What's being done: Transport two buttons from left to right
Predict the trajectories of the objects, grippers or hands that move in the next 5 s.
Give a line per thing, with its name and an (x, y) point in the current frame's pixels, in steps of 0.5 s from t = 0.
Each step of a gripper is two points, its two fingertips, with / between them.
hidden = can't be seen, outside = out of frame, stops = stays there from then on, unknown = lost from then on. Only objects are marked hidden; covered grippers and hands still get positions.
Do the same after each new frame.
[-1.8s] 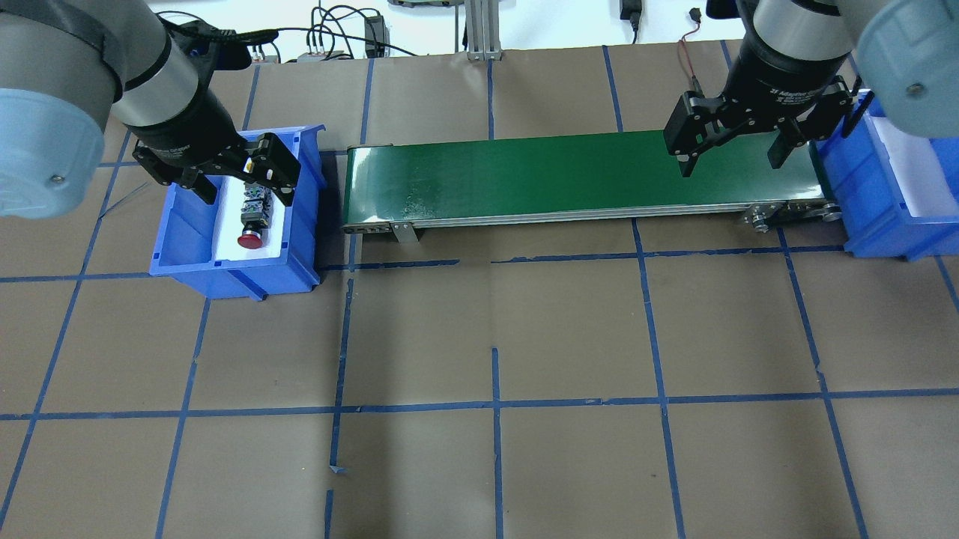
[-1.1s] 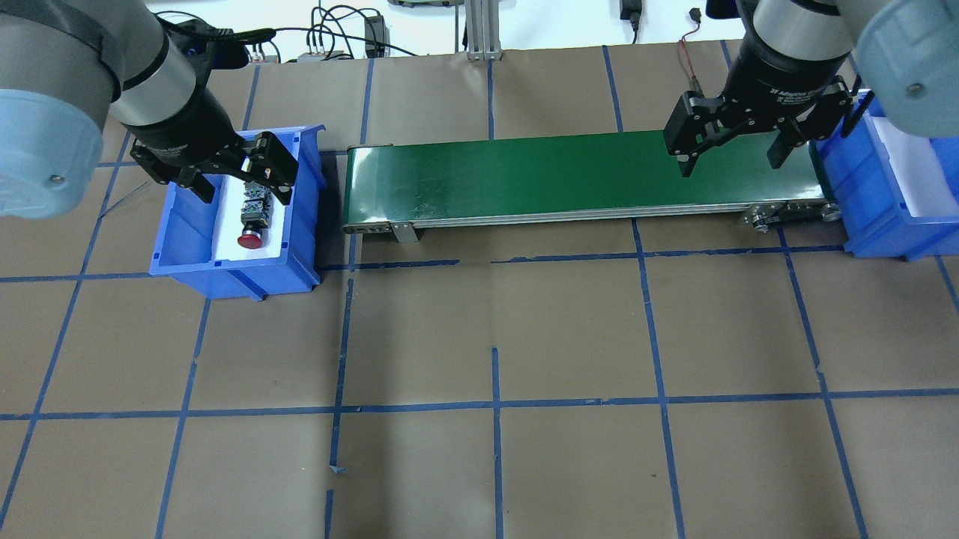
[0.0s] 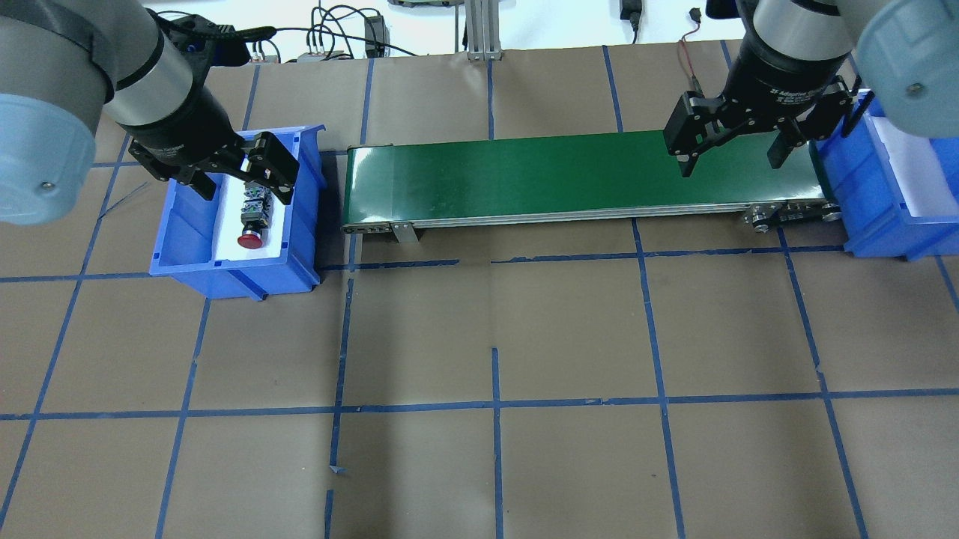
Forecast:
robot's left gripper: (217, 194)/(287, 198) (216, 188)/(284, 198) (192, 183)/(260, 190) (177, 167)/(242, 166) (176, 136)/(235, 133) (200, 156)/(242, 153) (210, 185)/(242, 184) (213, 202)/(244, 201) (223, 200)/(252, 198) (234, 200)/(263, 198) (236, 203)/(267, 201)
robot's right gripper: (686, 170)/(767, 163) (686, 170)/(767, 163) (686, 170)/(767, 163) (685, 170)/(767, 163) (685, 170)/(767, 163) (685, 171)/(766, 164) (682, 173)/(762, 166) (680, 168)/(758, 162) (667, 154)/(738, 150) (663, 147)/(732, 145) (659, 136)/(726, 133)

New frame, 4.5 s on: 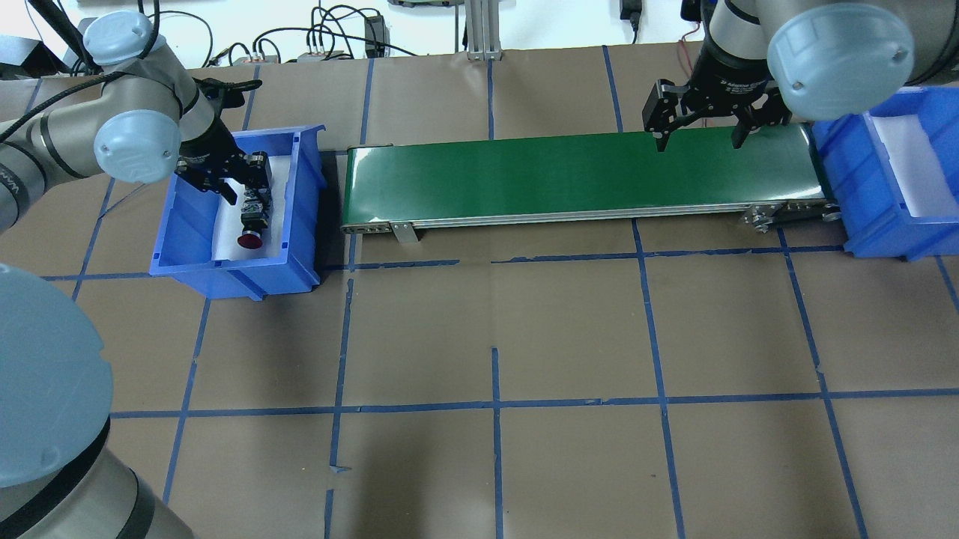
red push button: (253, 226) (253, 226) (253, 226) (251, 223) (244, 215) (226, 204) (184, 187) (214, 170) (296, 166) (375, 173) (407, 182)
robot's left gripper: (235, 200)/(264, 198) (236, 204)/(267, 202) (241, 209)/(272, 207) (245, 205)/(266, 204) (238, 195)/(259, 194) (224, 185)/(246, 184) (182, 165)/(208, 166) (200, 145)/(229, 147) (287, 144)/(313, 144) (365, 152)/(388, 151) (407, 164)/(430, 163)
robot's right gripper: (662, 147)/(732, 144) (658, 133)/(725, 130) (652, 118)/(716, 115) (651, 113)/(714, 110) (649, 111)/(712, 108) (645, 115)/(706, 112) stops

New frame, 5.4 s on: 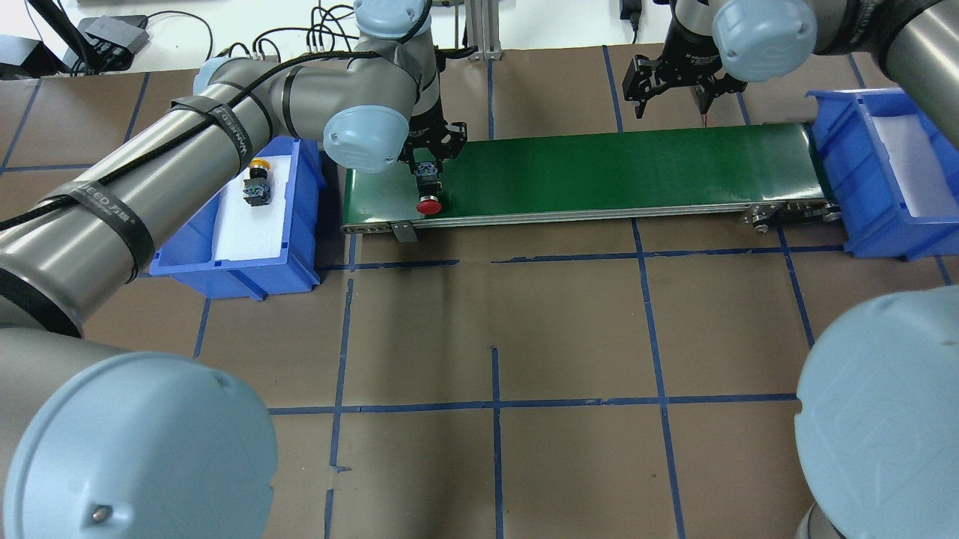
red push button: (429, 189) (430, 190) (436, 192) (445, 192) (452, 190) (461, 190) (469, 190) (478, 189) (486, 189) (495, 189) (503, 188)
robot's left gripper: (414, 168)/(437, 167) (404, 165)/(440, 163) (375, 149)/(429, 147) (314, 132)/(370, 130) (270, 118)/(328, 110) (248, 118)/(305, 105) (215, 131)/(270, 117) (230, 138)/(271, 128) (237, 142)/(274, 133) (243, 152)/(280, 144) (232, 165)/(267, 159)
robot's right gripper: (641, 114)/(700, 110) (641, 114)/(700, 111) (641, 115)/(700, 112) (641, 116)/(699, 112) (641, 115)/(700, 112) (641, 114)/(699, 111) (640, 115)/(699, 111) (635, 129)/(691, 126) stops

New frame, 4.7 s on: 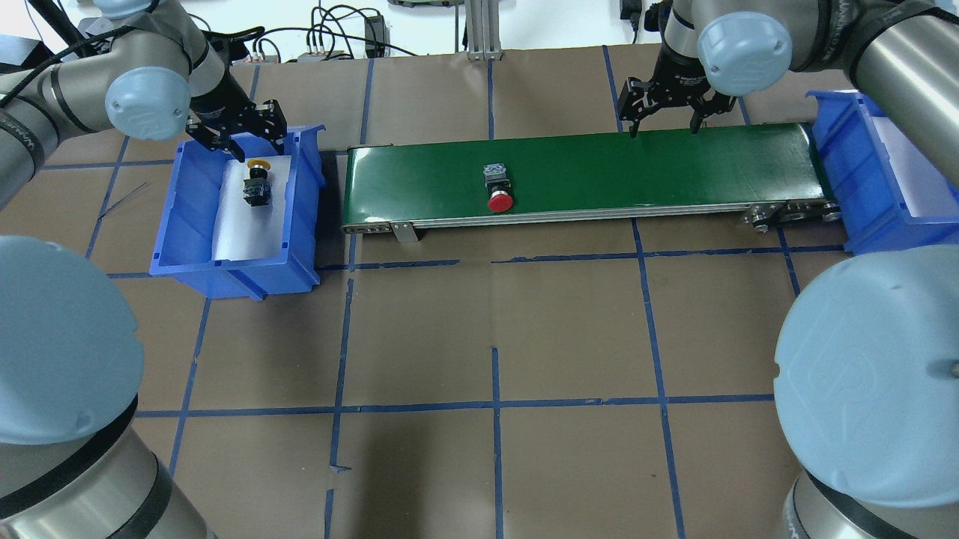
red push button: (498, 189) (506, 188) (515, 187) (524, 187) (532, 186) (542, 186) (550, 186) (558, 186) (567, 185) (574, 184) (584, 183)
yellow push button: (256, 183) (256, 183) (256, 183) (256, 183) (256, 183) (257, 183) (256, 181) (243, 167) (223, 149) (227, 132) (274, 128)
robot's left gripper: (243, 157)/(279, 150) (229, 167)/(265, 162) (237, 171)/(272, 166) (240, 182)/(274, 177) (240, 185)/(274, 180) (241, 188)/(274, 184) (248, 188)/(268, 186) (236, 174)/(257, 172) (214, 154)/(238, 152) (210, 136)/(236, 134) (265, 132)/(291, 130)

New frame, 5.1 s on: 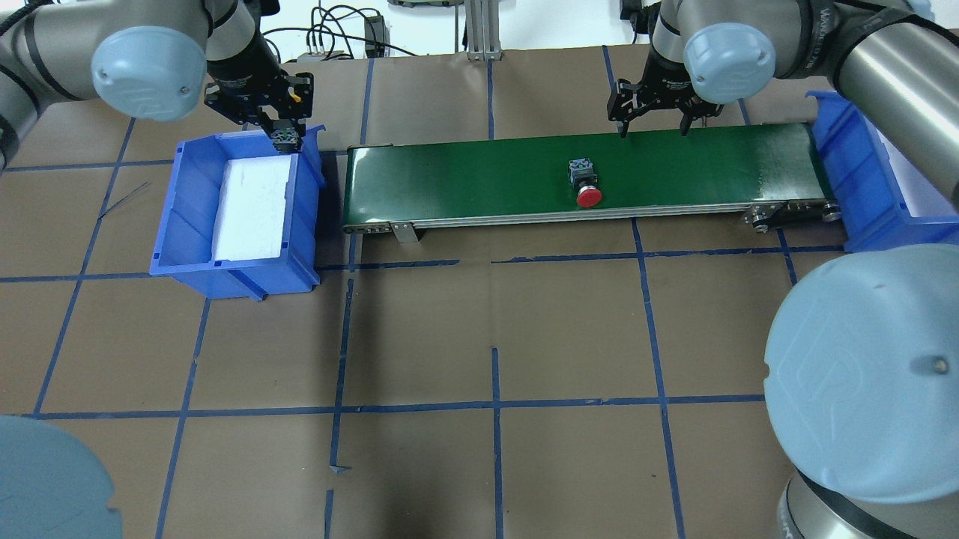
red push button: (586, 183) (594, 183) (601, 181) (609, 181) (617, 181) (626, 181) (634, 180) (644, 182) (666, 164) (760, 138) (875, 140)
yellow push button: (285, 129) (324, 138) (353, 150) (362, 158) (367, 165) (373, 168) (381, 167) (390, 166) (397, 165) (405, 165) (414, 165)
robot's left gripper: (274, 134)/(299, 131) (311, 143)/(335, 141) (346, 156)/(368, 155) (349, 165)/(372, 164) (338, 165)/(376, 164) (316, 157)/(370, 156) (279, 145)/(335, 142) (234, 137)/(294, 132) (206, 118)/(272, 112) (200, 145)/(270, 139) (207, 157)/(276, 152)
robot's right gripper: (625, 134)/(681, 132) (622, 136)/(677, 134) (609, 142)/(663, 140) (603, 146)/(657, 143) (597, 150)/(651, 147) (599, 157)/(651, 153) (600, 160)/(649, 157) (622, 176)/(645, 173) (642, 159)/(665, 156) (732, 130)/(757, 127) (847, 130)/(875, 130)

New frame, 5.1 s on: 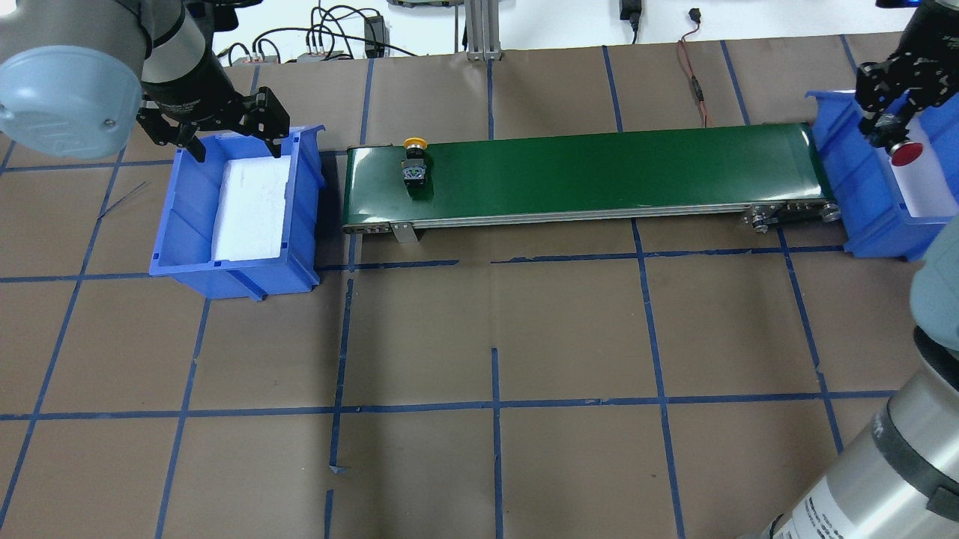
red push button: (896, 141) (948, 140) (925, 136) (911, 126) (904, 130) (895, 137) stops
yellow push button: (415, 165) (423, 163) (431, 163) (439, 162) (447, 161) (455, 160) (462, 160) (469, 159) (477, 159) (485, 159) (491, 159)
robot's left gripper: (207, 156)/(275, 152) (209, 159)/(279, 153) (214, 166)/(283, 160) (212, 176)/(282, 169) (213, 180)/(281, 173) (212, 179)/(280, 172) (212, 180)/(280, 173) (212, 180)/(281, 173) (206, 181)/(275, 174) stops
robot's right gripper: (866, 131)/(893, 130) (926, 129)/(955, 126) (894, 131)/(920, 127) (886, 116)/(911, 112) (882, 117)/(906, 113) (882, 123)/(906, 119) (875, 122)/(926, 114) (890, 105)/(947, 95) (875, 76)/(933, 65) (760, 47)/(816, 26) (678, 99)/(734, 74)

